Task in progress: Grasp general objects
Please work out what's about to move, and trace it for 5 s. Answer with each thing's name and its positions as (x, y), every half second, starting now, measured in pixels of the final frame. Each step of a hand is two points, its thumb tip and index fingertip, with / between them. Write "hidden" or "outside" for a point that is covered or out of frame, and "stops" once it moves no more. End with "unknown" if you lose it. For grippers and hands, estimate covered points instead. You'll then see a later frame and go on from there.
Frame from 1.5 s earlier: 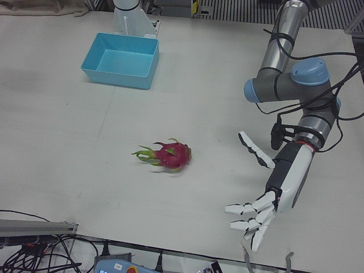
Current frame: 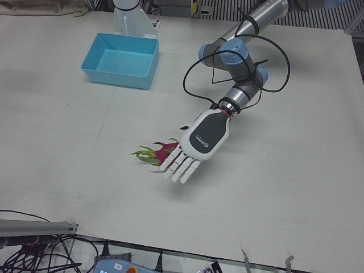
pink dragon fruit: (168, 155) (168, 155) (168, 155) (168, 155) (168, 154) (162, 145) (139, 127) (124, 104) (118, 77) (112, 50) (118, 47)
five-fingered robot hand: (181, 129)/(162, 169) (182, 133)/(162, 175) (182, 136)/(161, 178) (180, 136)/(160, 177) (180, 136)/(164, 173) (174, 132)/(164, 161) (153, 116)/(141, 143) (140, 96)/(124, 121) (134, 71)/(115, 95) (128, 46)/(106, 69) (133, 42)/(112, 64)

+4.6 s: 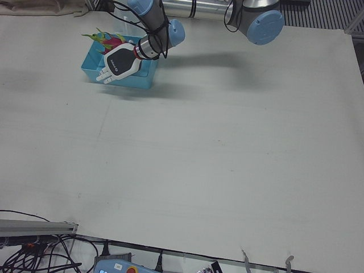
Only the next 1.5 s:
pink dragon fruit: (111, 46) (119, 47) (122, 53) (122, 60)
five-fingered robot hand: (127, 42)/(104, 65) (134, 42)/(113, 64) (138, 38)/(111, 64) (139, 35)/(106, 64)

